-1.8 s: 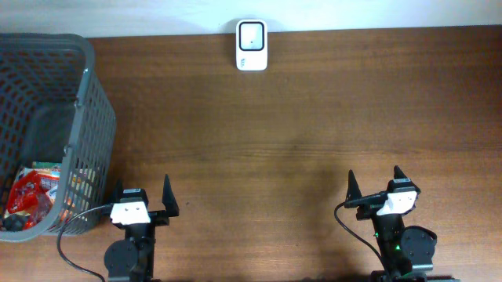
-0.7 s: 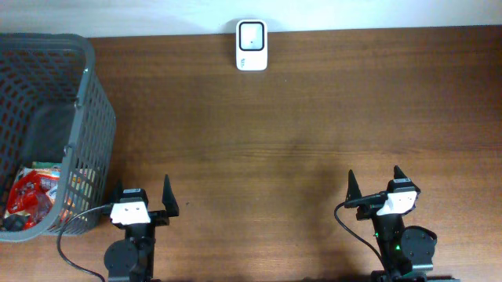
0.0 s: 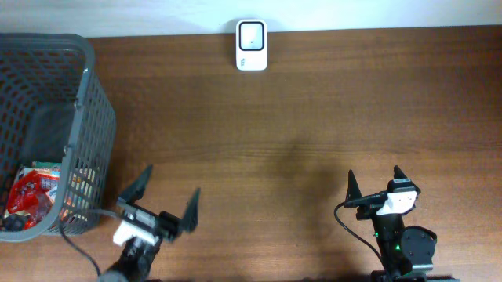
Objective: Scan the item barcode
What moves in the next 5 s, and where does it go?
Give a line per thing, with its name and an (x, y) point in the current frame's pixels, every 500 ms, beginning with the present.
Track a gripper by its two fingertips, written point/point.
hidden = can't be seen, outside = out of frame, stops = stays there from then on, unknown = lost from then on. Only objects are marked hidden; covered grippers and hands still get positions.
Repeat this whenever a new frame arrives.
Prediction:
yellow snack bag: (56, 186) (56, 186) (56, 186) (56, 186) (56, 186) (56, 186) (47, 165) (134, 96) (269, 98) (290, 124) (290, 124)
red snack bag: (31, 197) (31, 197) (31, 197) (31, 197) (31, 197) hidden hidden (42, 193) (42, 193) hidden hidden
robot's left gripper: (153, 166)/(197, 187) (143, 105)/(192, 135) (33, 74)/(87, 61) outside/(24, 72) (18, 176)/(53, 146) (47, 190)/(75, 159) (66, 184)/(66, 184) (76, 62)/(76, 62) (272, 106)/(288, 112) (175, 83)/(221, 89) outside/(34, 93)

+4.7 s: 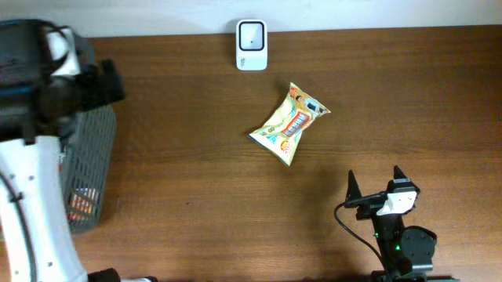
red snack bag: hidden hidden (42, 193) hidden (45, 81) (269, 110) (271, 112) (264, 113) stops
teal tissue pack: hidden hidden hidden (52, 157) (50, 158) (50, 158) (50, 158) (51, 158) (54, 158) (56, 155) (53, 103)
orange tissue pack: (82, 204) (82, 204) (82, 204) (82, 204) (80, 183) stops
robot's left gripper: (82, 92)/(128, 78) (8, 144)/(40, 108) (41, 203)/(69, 171) (53, 191)/(55, 189) (51, 78)/(53, 77) (269, 105)/(270, 106) (259, 114)/(279, 120) (11, 137)/(34, 95) (53, 171)/(61, 146) (57, 149)/(69, 136) (52, 134)/(52, 133)

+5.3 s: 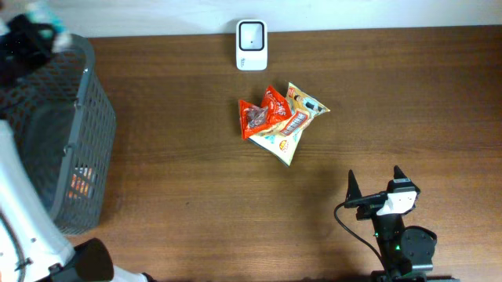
yellow snack bag: (290, 124) (290, 124) (323, 136) stops
red snack bag: (264, 113) (264, 113) (300, 121) stops
teal tissue pack: (47, 25) (224, 114) (253, 121) (239, 117) stops
orange tissue pack: (80, 183) (80, 183) (80, 183) (80, 183) (80, 183) (84, 183) (59, 170) (54, 167) (177, 79) (231, 87) (259, 124)
robot's left gripper: (52, 30)/(52, 30) (225, 111)/(226, 111) (262, 122)/(262, 122) (181, 53)/(224, 48) (0, 124)/(34, 93) (74, 191)/(103, 171) (32, 161)/(57, 142) (62, 176)/(67, 172) (127, 37)/(128, 37) (247, 132)/(267, 135) (196, 99)/(239, 97)

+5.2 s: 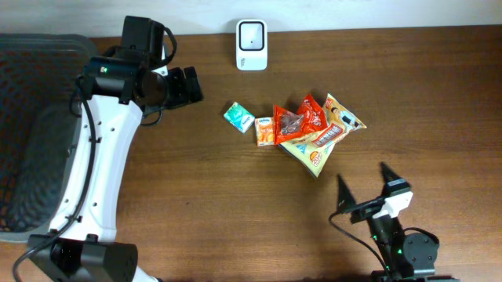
red snack bag: (300, 121) (300, 121) (300, 121) (291, 123) (271, 53) (254, 38) (261, 39) (260, 29) (383, 3) hidden hidden
robot's right gripper: (340, 175)/(379, 164) (312, 119)/(333, 101) (289, 103)/(307, 122) (281, 117)/(293, 130) (275, 40)/(275, 40) (260, 35)/(260, 35) (254, 47)/(254, 47) (259, 30)/(259, 30) outside (452, 71)/(464, 100) (327, 123)/(356, 120)

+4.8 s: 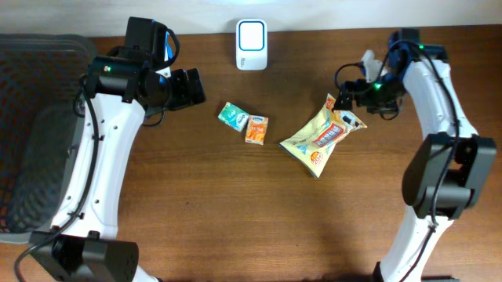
orange tissue pack: (256, 130) (256, 130) (255, 128) hidden hidden hidden hidden hidden (500, 139) stops
robot's right gripper: (335, 107)/(365, 109) (320, 82)/(354, 87) (252, 129)/(263, 132) (274, 96)/(274, 96) (269, 80)/(269, 80) (262, 24)/(262, 24) (453, 53)/(453, 53) (447, 74)/(476, 94) (226, 114)/(241, 102) (243, 82)/(243, 82) (262, 40)/(263, 40)

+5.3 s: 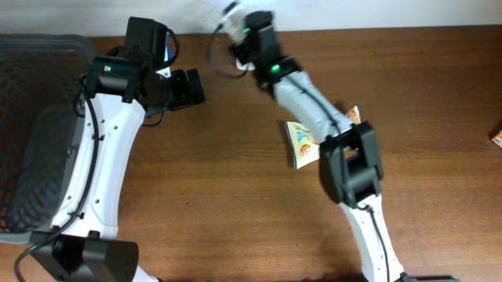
yellow snack bag: (327, 139) (327, 139) (327, 139) (327, 139) (327, 139) (316, 137) (297, 135) (278, 133) (271, 139) (271, 150) (292, 151)
robot's right gripper: (239, 24)/(239, 24) (328, 23)/(329, 23) outside (470, 125)/(470, 126) (479, 110)/(492, 120) (343, 130)/(364, 137) (385, 89)/(385, 89) (241, 107)/(274, 108) (275, 140)/(278, 140) (263, 150)/(269, 150) (327, 139)/(331, 139)

